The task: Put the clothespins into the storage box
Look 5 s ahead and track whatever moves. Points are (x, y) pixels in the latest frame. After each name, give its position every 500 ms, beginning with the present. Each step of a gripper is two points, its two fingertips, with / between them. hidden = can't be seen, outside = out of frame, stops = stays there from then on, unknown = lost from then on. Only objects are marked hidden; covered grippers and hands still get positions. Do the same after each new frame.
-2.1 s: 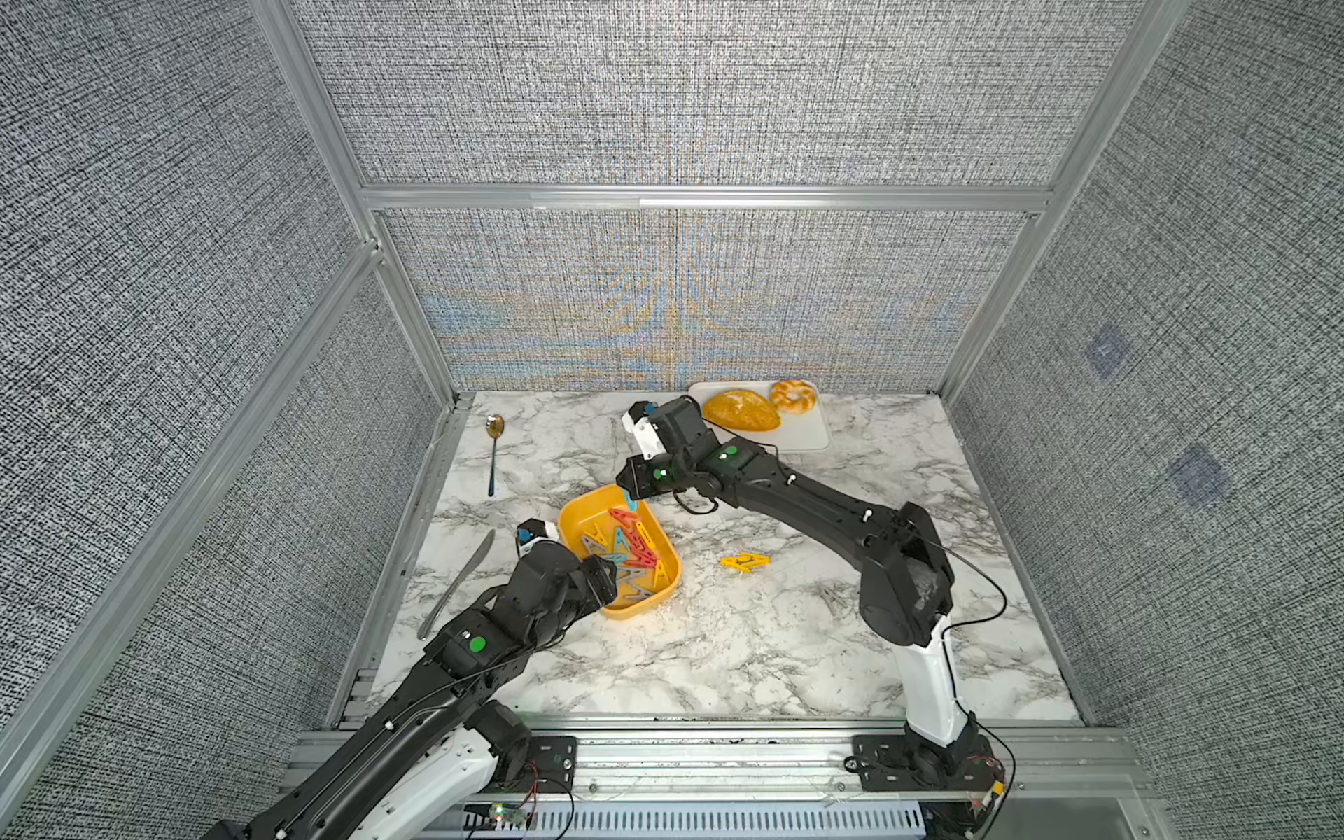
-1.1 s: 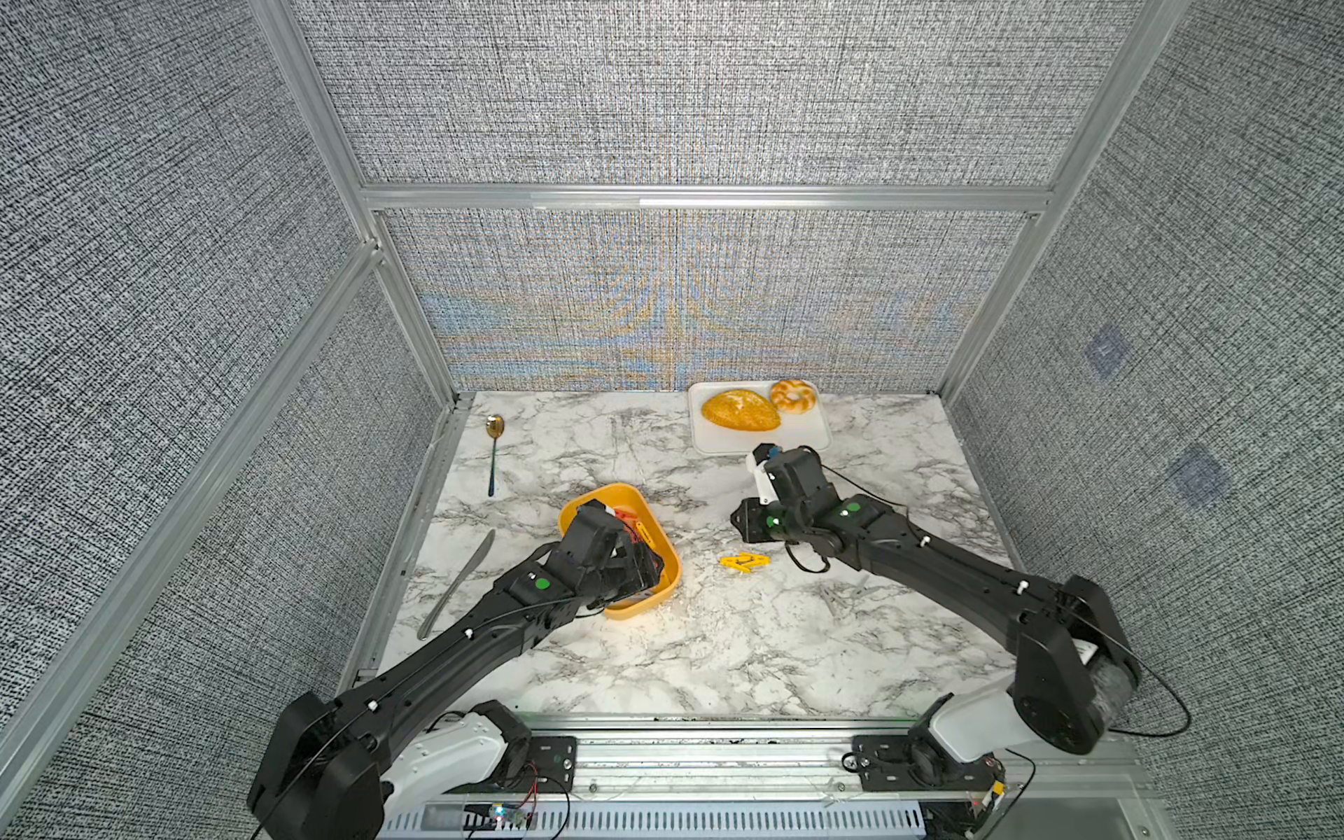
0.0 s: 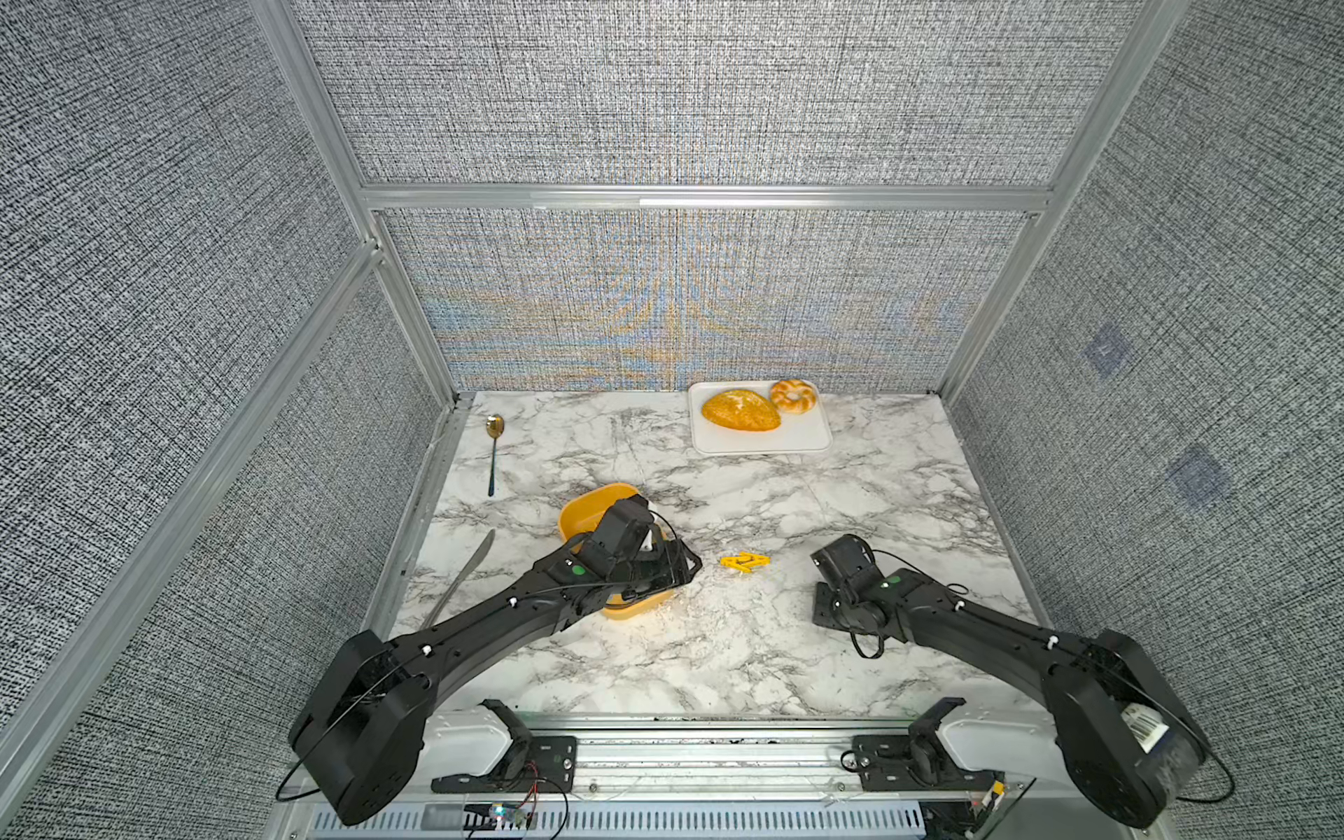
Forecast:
robot's left gripper: (669, 574)/(700, 564) (667, 575)/(699, 564) (637, 580)/(670, 568) (582, 589)/(617, 571) (594, 587)/(631, 570) (636, 569)/(670, 556) (652, 567)/(685, 555) (650, 573)/(682, 561) (650, 574)/(682, 562) (645, 572)/(677, 559) (598, 577)/(634, 560)
robot's right gripper: (820, 609)/(840, 613) (822, 603)/(826, 604) (759, 556)/(761, 556) (633, 503)/(640, 501) (664, 491)/(676, 489) (776, 530)/(789, 533) (850, 569)/(865, 577) (862, 573)/(875, 581) (858, 576)/(867, 582) (837, 558)/(838, 558) (700, 505)/(701, 505)

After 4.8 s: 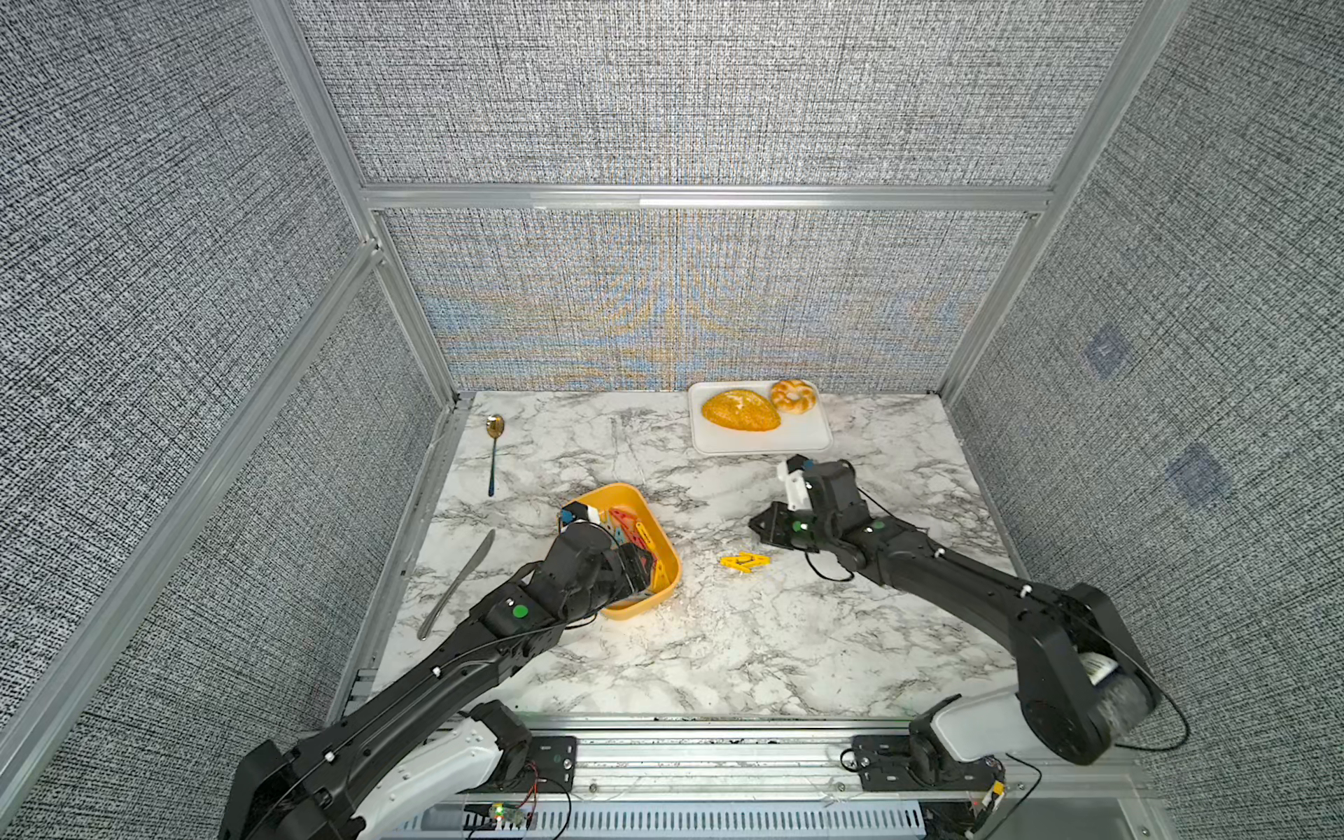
yellow clothespin: (737, 563) (737, 563) (737, 563) (737, 563) hidden hidden (712, 546) (712, 533) (677, 500) hidden (641, 573)
robot's left gripper: (615, 572)/(650, 557) (584, 593)/(620, 574) (596, 590)/(632, 572) (609, 584)/(645, 567) (609, 586)/(644, 570) (609, 587)/(644, 571) (608, 588)/(643, 571) (609, 585)/(644, 569) (593, 582)/(629, 564) (563, 582)/(600, 560) (584, 581)/(620, 561)
robot's right gripper: (750, 524)/(751, 524) (632, 487)/(642, 487) (677, 497)/(687, 496) (727, 554)/(742, 552) (717, 562)/(732, 558) (721, 563)/(736, 559) (712, 562)/(720, 559) (714, 550)/(715, 550) (686, 513)/(687, 513) (623, 514)/(635, 509) (703, 517)/(715, 513)

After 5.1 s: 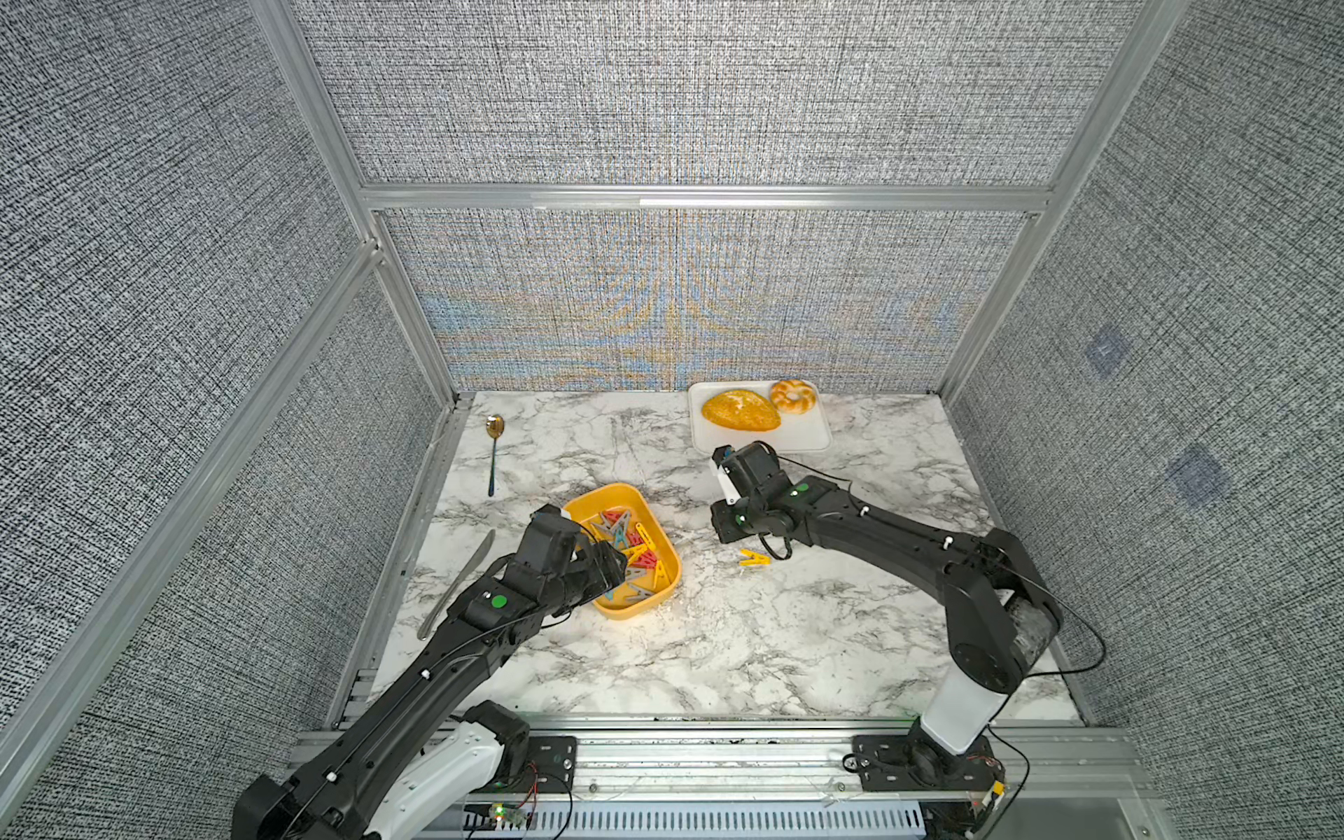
yellow clothespin: (754, 559) (754, 559) (756, 561) (701, 532) (641, 510) (630, 540) stops
robot's left gripper: (589, 579)/(624, 559) (615, 583)/(647, 565) (618, 586)/(649, 568) (604, 566)/(637, 548) (561, 566)/(598, 545) (528, 546)/(573, 526) (468, 510)/(533, 490) (465, 551)/(523, 540) (478, 532)/(534, 522) (493, 513)/(546, 509) (484, 503)/(537, 495)
robot's right gripper: (712, 521)/(725, 517) (735, 547)/(750, 541) (740, 550)/(747, 548) (713, 517)/(714, 517) (624, 489)/(627, 488) (617, 480)/(631, 474) (743, 444)/(767, 437) (850, 512)/(891, 511) (864, 527)/(907, 528) (868, 518)/(911, 519) (879, 523)/(926, 527)

